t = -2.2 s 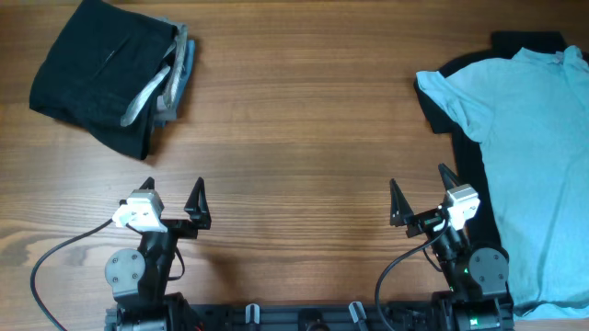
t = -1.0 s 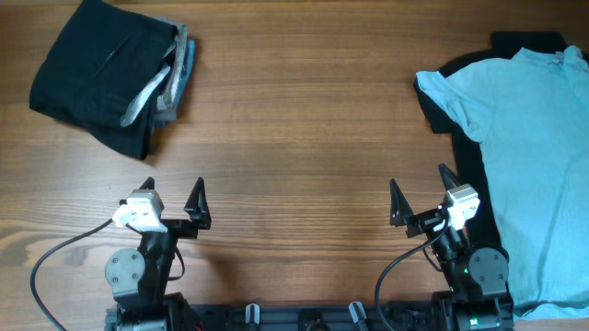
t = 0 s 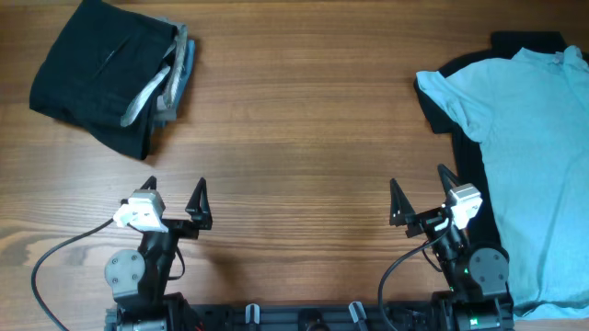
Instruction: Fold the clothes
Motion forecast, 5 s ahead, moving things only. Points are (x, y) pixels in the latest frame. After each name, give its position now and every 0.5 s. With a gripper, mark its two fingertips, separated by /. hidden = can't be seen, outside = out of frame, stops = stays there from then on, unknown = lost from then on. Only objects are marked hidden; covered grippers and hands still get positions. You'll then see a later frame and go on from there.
light blue t-shirt: (537, 168) (537, 168) (537, 168) (537, 168) (489, 177) (428, 187) (367, 197) (355, 197) (355, 196) (316, 192) (306, 190)
robot's left gripper: (154, 178)/(200, 180) (147, 146)/(190, 144) (153, 140)/(192, 122) (153, 142)/(193, 125) (152, 143)/(192, 125) (123, 130)/(172, 116) (99, 127)/(155, 113) (255, 108)/(287, 114) (273, 132)/(282, 137) (153, 123)/(154, 122) (214, 102)/(240, 105)
robot's right gripper: (393, 181)/(438, 167) (396, 158)/(443, 148) (442, 72)/(472, 84) (440, 92)/(464, 97) (464, 98)/(464, 98) (367, 48)/(367, 48) (276, 127)/(310, 105) (387, 84)/(427, 87) (386, 88)/(426, 92) (394, 85)/(436, 91) (383, 89)/(426, 94)

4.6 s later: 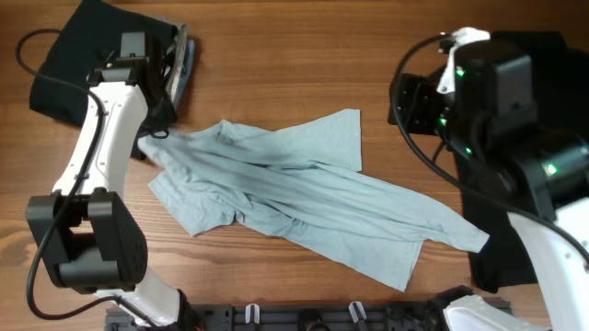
light blue t-shirt: (306, 191) (306, 190) (306, 189) (301, 180) (292, 165) (285, 153) stops
black shirt: (529, 158) (529, 158) (529, 158) (529, 158) (529, 158) (531, 159) (540, 164) stops
robot's left gripper: (141, 129)/(152, 125) (222, 107)/(246, 111) (233, 127)/(234, 127) (222, 9)/(225, 9) (198, 69)/(240, 64) (216, 102)/(251, 98) (214, 106)/(251, 102) (265, 65)/(286, 71) (306, 76)/(314, 80) (236, 30)/(244, 29) outside
robot's right gripper: (391, 86)/(435, 92) (383, 89)/(426, 94) (385, 88)/(428, 94) (392, 83)/(439, 90) (431, 75)/(461, 82) (445, 103)/(445, 103) (499, 96)/(513, 107) (420, 88)/(439, 96) (424, 91)/(444, 99) (419, 98)/(445, 105) (359, 154)/(383, 148)

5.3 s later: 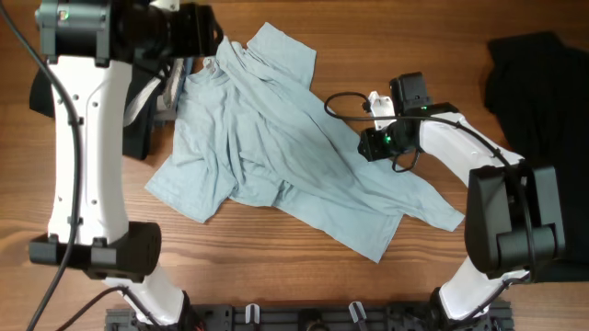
light blue t-shirt: (284, 148) (296, 142) (294, 143) (295, 143) (312, 135) (326, 129) (329, 129) (341, 130) (342, 131) (341, 132) (339, 135)
robot's left gripper: (186, 39)/(220, 37) (167, 50)/(204, 49) (149, 64)/(193, 62) (149, 69)/(192, 67) (149, 70)/(192, 68) (132, 79)/(175, 73) (84, 92)/(133, 77) (125, 123)/(161, 110) (200, 207)/(226, 196) (219, 209)/(222, 207) (192, 225)/(192, 225)
robot's right gripper: (360, 149)/(369, 147) (356, 28)/(395, 17) (406, 120)/(434, 127) (420, 115)/(423, 116) (479, 38)/(511, 54) (443, 163)/(471, 186) (439, 214)/(439, 214) (486, 184)/(504, 203) (470, 163)/(492, 185) stops

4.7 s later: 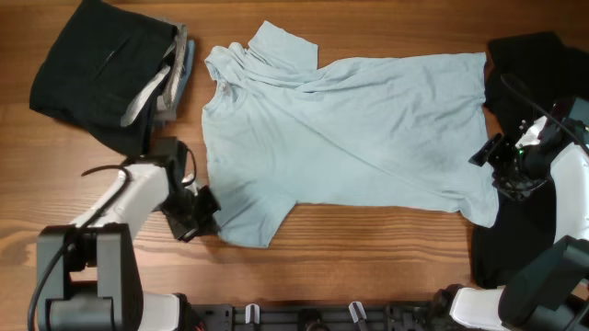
light blue t-shirt: (341, 133) (337, 137) (334, 141) (331, 144) (327, 144) (324, 145) (318, 145) (312, 145) stops
robot's left gripper: (219, 229)/(219, 229) (185, 235)/(185, 235) (162, 181)/(182, 165) (172, 162)/(193, 156) (191, 155)/(192, 155) (176, 149)/(176, 149) (160, 156)/(160, 156) (155, 157)/(155, 157) stops
robot's right gripper: (470, 160)/(493, 181) (471, 158)/(494, 180) (471, 157)/(494, 179) (472, 154)/(496, 177) (472, 154)/(496, 176) (477, 145)/(507, 170) (463, 165)/(483, 177) (443, 167)/(468, 174) (445, 172)/(460, 177) (445, 172)/(460, 177) (450, 171)/(464, 176)

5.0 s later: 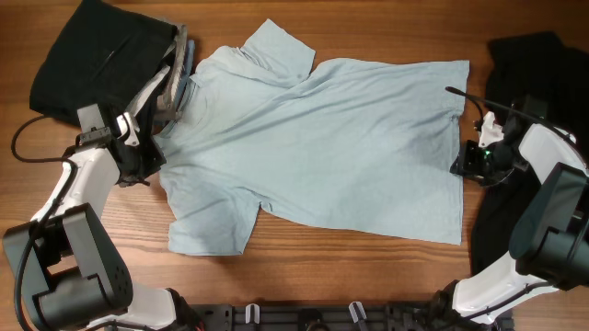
light blue t-shirt: (312, 145) (312, 145) (312, 145) (312, 145) (310, 139) (308, 135) (309, 135) (311, 135) (314, 134) (316, 134) (318, 133)
robot's left gripper: (156, 162)/(157, 161) (156, 163)/(158, 162) (156, 163)/(158, 162) (156, 163)/(158, 162) (135, 124)/(135, 124) (133, 142)/(143, 137) (165, 169)/(177, 162) (173, 159)/(173, 159) (161, 136)/(161, 136) (121, 124)/(123, 123) (176, 157)/(191, 146)
robot's right gripper: (450, 171)/(464, 176) (440, 175)/(443, 177) (445, 184)/(454, 189) (448, 181)/(453, 184) (469, 141)/(470, 141) (483, 127)/(483, 127) (483, 127)/(483, 127) (482, 128)/(483, 128) (482, 128)/(483, 128) (492, 114)/(492, 114) (490, 116)/(491, 116)

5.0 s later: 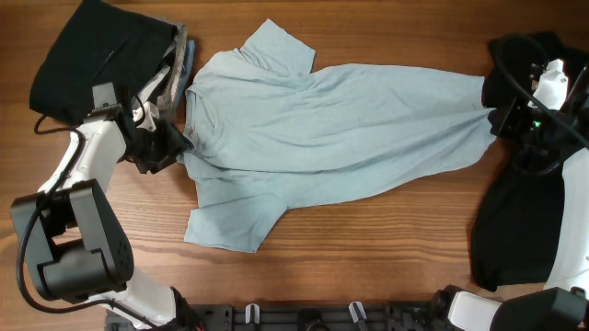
light blue t-shirt: (318, 133) (318, 133) (318, 133) (318, 133) (318, 133) (318, 133) (315, 131) (301, 124) (304, 142) (292, 157) (306, 159)
robot's left gripper: (176, 157)/(191, 146) (179, 163)/(185, 157) (179, 184)/(186, 177) (166, 175)/(178, 165) (181, 170)/(184, 167) (183, 173)/(195, 161) (184, 168)/(184, 168) (132, 105)/(132, 105) (51, 110)/(51, 110) outside (162, 38)/(163, 38)
robot's right gripper: (490, 116)/(491, 116) (489, 118)/(490, 118) (490, 118)/(490, 118) (490, 117)/(490, 118) (490, 117)/(491, 118) (490, 118)/(490, 118) (490, 117)/(491, 117) (512, 96)/(512, 96) (533, 102)/(533, 102) (576, 142)/(577, 143) (513, 89)/(514, 90)

